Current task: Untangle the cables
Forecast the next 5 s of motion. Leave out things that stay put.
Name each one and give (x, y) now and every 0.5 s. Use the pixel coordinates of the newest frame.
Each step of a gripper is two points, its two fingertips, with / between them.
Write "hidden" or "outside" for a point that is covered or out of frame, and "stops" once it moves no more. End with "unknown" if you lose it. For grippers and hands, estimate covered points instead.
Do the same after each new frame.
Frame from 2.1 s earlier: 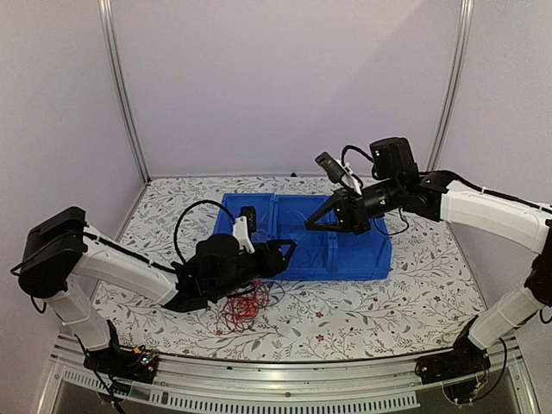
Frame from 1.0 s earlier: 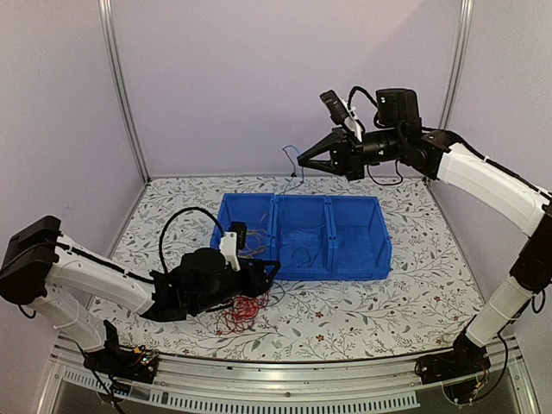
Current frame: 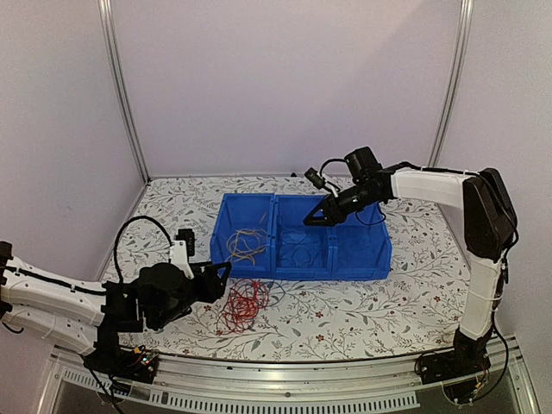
thin blue cable: (267, 295) (267, 295) (267, 295) (267, 295) (268, 279) (270, 247) (305, 138) (364, 105) (363, 174) (355, 145) (340, 151)
thin red cable: (244, 306) (244, 306) (244, 306) (243, 307) (245, 312) (249, 320) stops
thin red cable: (243, 308) (243, 308) (243, 308) (242, 309) (243, 314) (247, 321) (248, 323) (247, 323) stops
thin red cable: (241, 310) (241, 310) (241, 310) (241, 311) (241, 315) (244, 322) (245, 324) (245, 324) stops
robot's left gripper: (212, 265)/(230, 265) (213, 286)/(233, 289) (216, 290)/(235, 293) (219, 283)/(238, 285) (260, 283)/(276, 287) (271, 305)/(280, 306) (273, 306)/(281, 306) (273, 306)/(282, 307) (271, 306)/(281, 308) stops
robot's right gripper: (305, 223)/(308, 219) (296, 247)/(296, 236) (290, 308)/(285, 291) (284, 306)/(280, 294) (295, 306)/(295, 306) (272, 211)/(272, 211) (342, 49)/(342, 49) (382, 45)/(382, 45) (381, 117)/(381, 117) (391, 49)/(391, 49) (355, 62)/(355, 62)

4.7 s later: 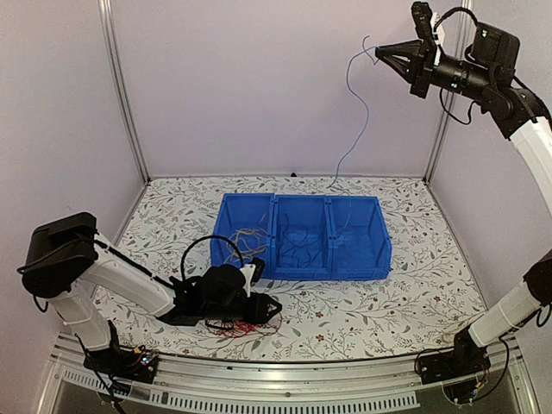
thin blue cable: (353, 135) (333, 158) (315, 186) (304, 232) (301, 244) stops
thin red cable: (247, 323) (246, 323) (245, 323) (245, 323) (252, 311) (261, 296) (262, 298) (263, 298) (265, 299) (271, 301) (277, 304)
thin red cable: (244, 324) (243, 325) (241, 325) (241, 325) (250, 312) (260, 297) (261, 299) (262, 299) (264, 300) (269, 305) (274, 309)
thin red cable: (241, 325) (240, 326) (239, 326) (239, 326) (248, 314) (259, 299) (260, 301) (261, 301) (263, 302) (267, 306) (271, 311)
robot's left gripper: (269, 306)/(281, 308) (267, 305)/(279, 307) (264, 306)/(276, 308) (264, 305)/(276, 308) (267, 290)/(280, 296) (246, 280)/(259, 288) (226, 294)/(238, 297) (239, 295)/(252, 295) (238, 300)/(249, 301) (249, 292)/(249, 292) (268, 266)/(268, 267)
robot's right gripper: (377, 52)/(377, 52) (350, 66)/(350, 66) (327, 129)/(327, 129) (311, 205)/(311, 205) (300, 216)/(305, 204) (302, 258)/(302, 242) (281, 295)/(280, 280) (284, 290)/(284, 274) (285, 290)/(285, 274) (286, 291)/(285, 273) (272, 253)/(273, 226)

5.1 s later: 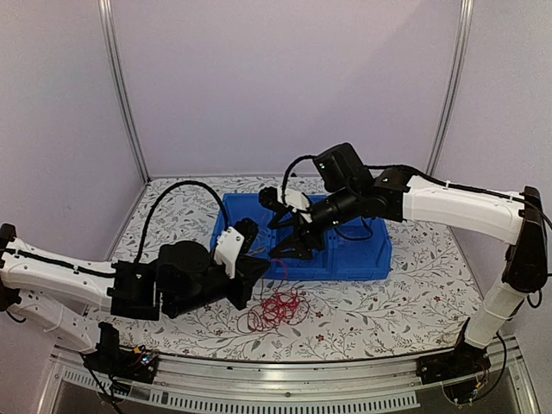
thin red cable: (279, 304) (279, 303) (279, 301) (288, 274) (320, 207) (351, 157) (355, 145) (358, 142) (360, 171) (354, 270) (327, 316)
thin red cable: (275, 310) (275, 310) (275, 310) (282, 309) (295, 307) (299, 307) (283, 311) (267, 312) (252, 311) (228, 308) (212, 303)
thin red cable: (273, 312) (273, 312) (273, 312) (280, 311) (292, 309) (297, 308) (281, 311) (265, 313) (250, 312) (226, 309) (211, 304)
robot's left gripper: (268, 264)/(268, 265) (271, 255)/(272, 256) (270, 251)/(271, 252) (278, 269)/(285, 274) (301, 286)/(305, 288) (301, 293)/(302, 294) (278, 293)/(279, 294) (262, 309)/(266, 311) (241, 308)/(246, 310) (215, 304)/(216, 304) (202, 296)/(203, 296)
robot's right gripper: (271, 253)/(271, 227) (294, 253)/(285, 228) (283, 265)/(283, 264) (280, 240)/(280, 240) (355, 87)/(355, 86) (398, 43)/(398, 43) (409, 24)/(409, 24) outside outside (451, 161)/(451, 161) (422, 268)/(429, 244)

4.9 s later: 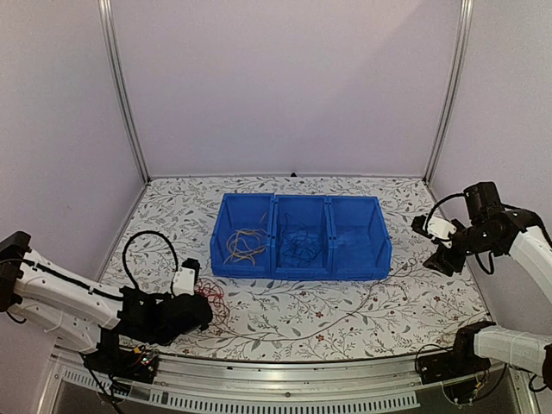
thin red cable: (328, 315) (322, 323) (317, 328) (317, 328) (317, 327) (317, 271) (344, 175) (384, 119) (386, 129) (388, 139) (389, 141)
thin red cable: (211, 303) (219, 306) (224, 308) (224, 308) (224, 308) (221, 307) (217, 307) (218, 307) (220, 307) stops
thin red cable: (210, 304) (218, 306) (223, 308) (223, 308) (223, 308) (219, 308) (216, 308) (216, 308) (218, 308) stops
robot's left gripper: (201, 296)/(202, 296) (213, 302)/(214, 302) (215, 302)/(215, 302) (214, 302)/(215, 303) (213, 303)/(214, 303) (211, 305)/(211, 305) (204, 305)/(205, 305) (207, 304)/(208, 304) stops
robot's right gripper: (425, 264)/(433, 241) (354, 285)/(348, 261) (332, 338)/(320, 314) (305, 354)/(294, 334) (289, 350)/(284, 337) (286, 307)/(286, 307) (383, 64)/(383, 64) (379, 64)/(379, 64) (375, 116)/(375, 116) (389, 69)/(389, 69) (409, 16)/(409, 16)

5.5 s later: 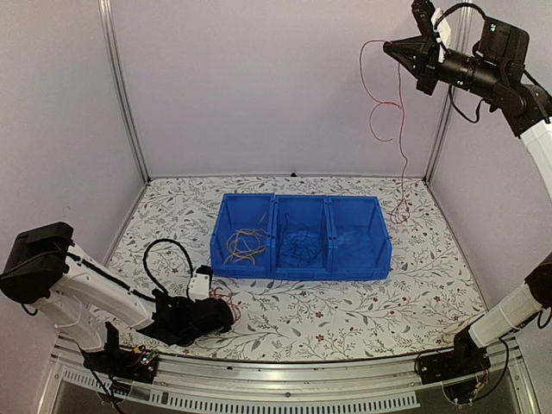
thin red cable: (389, 131) (368, 151) (367, 191) (359, 229) (358, 238) stops
thin red cable: (223, 306) (223, 306) (223, 306) (223, 306) (224, 305) (231, 300) (245, 301) (249, 303) (252, 276) (274, 208) (296, 187)
thin red cable: (221, 307) (221, 307) (221, 307) (221, 307) (222, 305) (229, 301) (243, 302) (248, 306) (244, 308) (234, 308) (229, 306)
robot's left gripper: (211, 303)/(212, 303) (212, 303)/(213, 303) (212, 303)/(213, 303) (211, 303)/(212, 303) (211, 303)/(212, 303) (224, 293)/(225, 293) (238, 296)/(239, 296) (249, 297)/(250, 298) (250, 285)/(251, 285) (224, 307)/(229, 309) (219, 307)/(225, 309)
robot's right gripper: (386, 47)/(386, 47) (377, 62)/(377, 62) (359, 143)/(359, 143) (363, 204)/(363, 204) (350, 221)/(351, 219) (358, 205)/(372, 185) (283, 257)/(282, 228) (257, 298)/(255, 285) (255, 262)/(255, 262) (317, 130)/(317, 130) (364, 68)/(364, 68)

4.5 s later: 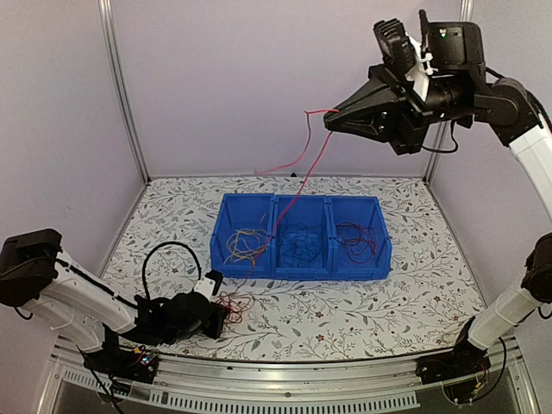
thin red cable: (279, 205) (297, 186) (333, 182) (339, 245) (324, 296) (309, 307) (309, 308) (309, 308) (310, 304) (356, 233) (386, 186)
thin red cable: (231, 308) (229, 306) (230, 307) (224, 304) (214, 301) (208, 302) (209, 302) (209, 302) (208, 302) (204, 302) (202, 302)
robot's left gripper: (223, 308)/(228, 310) (219, 307)/(224, 309) (217, 306)/(226, 308) (215, 304)/(216, 304) (197, 285)/(198, 285) (192, 291)/(193, 291) (195, 293)/(196, 294) (195, 294)/(196, 294) (193, 295)/(194, 295) (187, 297)/(187, 297) (187, 298)/(188, 298)
robot's right gripper: (325, 123)/(325, 123) (369, 60)/(369, 60) (428, 4)/(428, 4) (425, 124)/(425, 123) (439, 235)/(451, 222) (408, 239)/(415, 215) (326, 317)/(316, 290) (272, 341)/(264, 318) (264, 332)/(264, 332) (367, 123)/(367, 123) (389, 80)/(389, 80)

